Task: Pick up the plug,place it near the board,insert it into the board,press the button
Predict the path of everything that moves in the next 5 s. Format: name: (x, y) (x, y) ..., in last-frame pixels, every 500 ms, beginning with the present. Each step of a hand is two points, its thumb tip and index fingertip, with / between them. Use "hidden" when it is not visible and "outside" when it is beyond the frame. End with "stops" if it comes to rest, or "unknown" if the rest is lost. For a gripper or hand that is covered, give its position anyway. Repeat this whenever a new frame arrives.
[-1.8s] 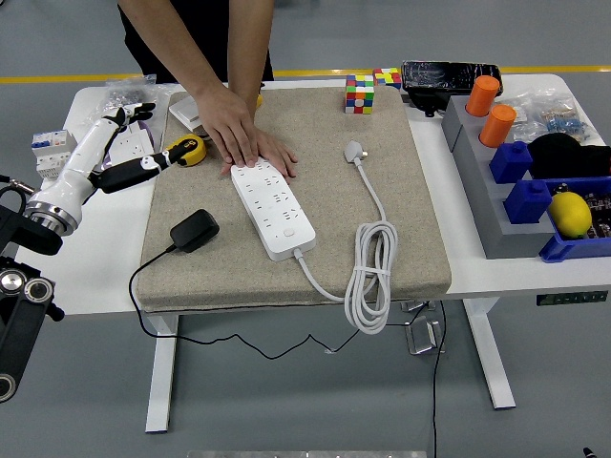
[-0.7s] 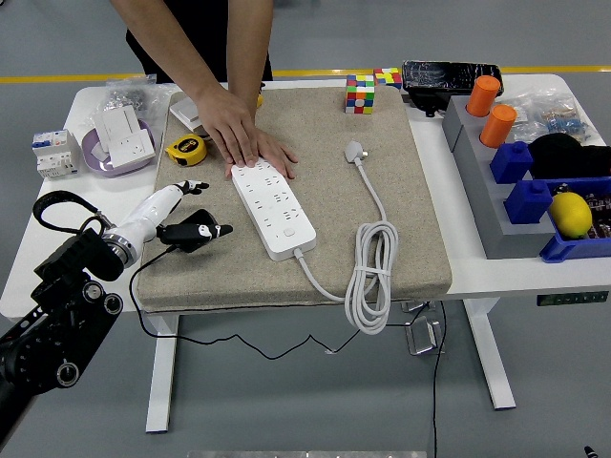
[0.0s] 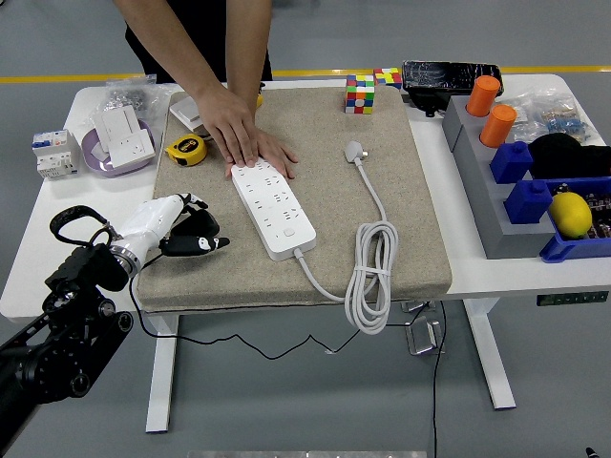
white and black robot hand: (228, 241)/(207, 206) (221, 239)/(198, 206) (217, 236)/(194, 208) (219, 237)/(194, 213) (220, 239)/(193, 218) (219, 241)/(191, 221) (218, 242)/(193, 215) (216, 239)/(196, 202) (212, 233)/(191, 194) (211, 237)/(189, 207) (210, 235)/(186, 212)

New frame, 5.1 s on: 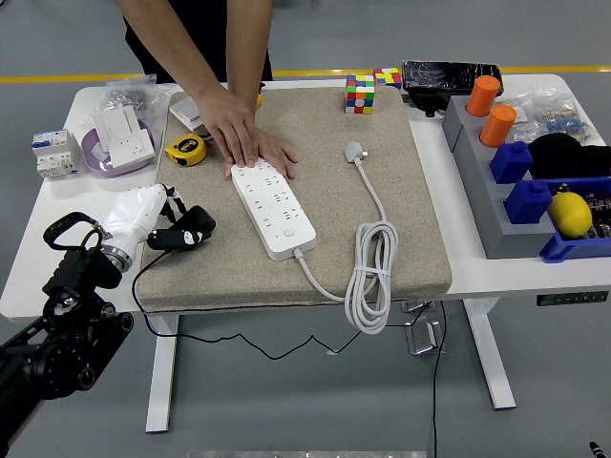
black power adapter plug: (192, 227) (191, 226) (197, 223) (214, 205) (244, 185) (251, 183) (247, 196) (245, 199) stops
white and black robot hand: (210, 235)/(185, 213) (209, 233)/(185, 211) (215, 232)/(192, 209) (232, 216)/(211, 188) (260, 199)/(244, 167) (267, 196)/(252, 165) (262, 209)/(247, 180) (259, 212)/(244, 184) stops

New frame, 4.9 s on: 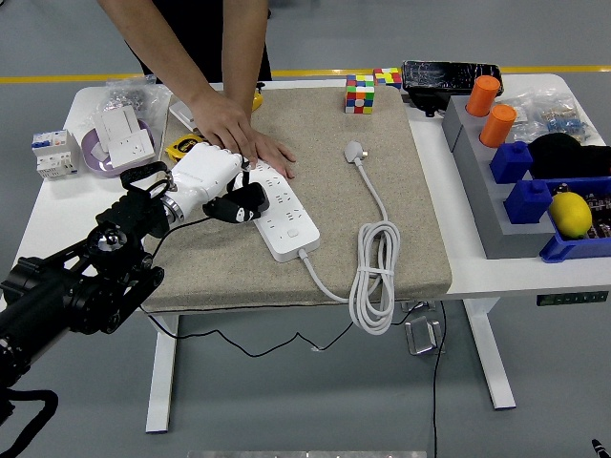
white and black robot hand: (260, 215)/(245, 186) (259, 217)/(245, 188) (258, 219)/(244, 190) (257, 220)/(244, 191) (255, 220)/(243, 190) (253, 218)/(245, 188) (251, 220)/(247, 187) (251, 225)/(249, 187) (254, 221)/(253, 176) (261, 213)/(256, 164) (263, 169)/(248, 128)

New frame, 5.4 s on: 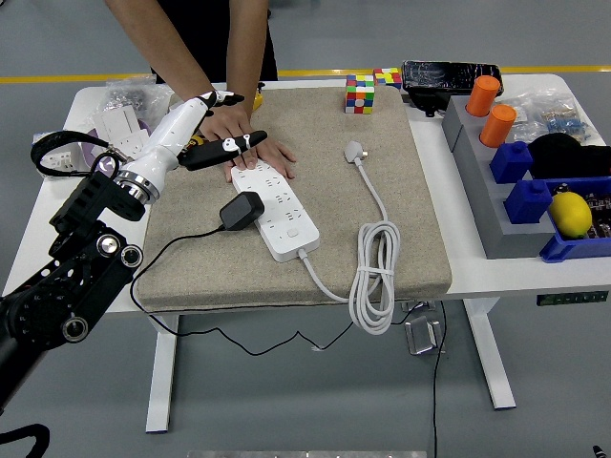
white and black robot hand: (265, 135)/(243, 98) (239, 125)/(229, 116) (231, 170)/(220, 162) (247, 220)/(227, 198) (258, 227)/(235, 204) (266, 224)/(242, 198) (271, 223)/(249, 196) (274, 225)/(254, 196) (278, 226)/(259, 196) (286, 227)/(267, 197) (292, 225)/(272, 194)

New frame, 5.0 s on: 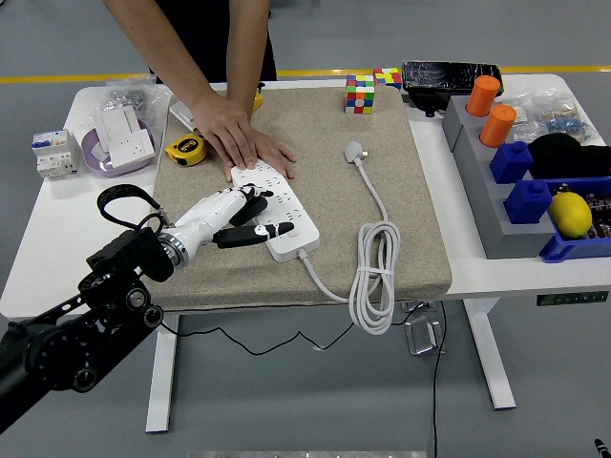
white and black robot hand: (292, 225)/(272, 194) (298, 229)/(278, 197) (303, 230)/(283, 198) (308, 221)/(288, 188) (315, 202)/(297, 161) (299, 211)/(294, 176) (266, 239)/(282, 222) (278, 248)/(295, 217) (278, 259)/(296, 228) (276, 261)/(294, 231) (274, 262)/(294, 232)

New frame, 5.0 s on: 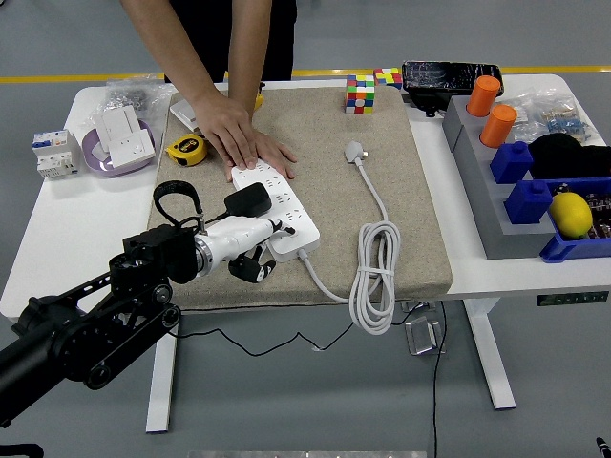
white and black robot hand: (274, 262)/(294, 232) (274, 268)/(294, 233) (272, 268)/(293, 233) (271, 206)/(287, 173) (264, 162)/(267, 127) (263, 169)/(250, 118) (275, 209)/(264, 134) (284, 240)/(294, 170) (284, 255)/(310, 210) (276, 264)/(301, 223) (269, 264)/(293, 225)

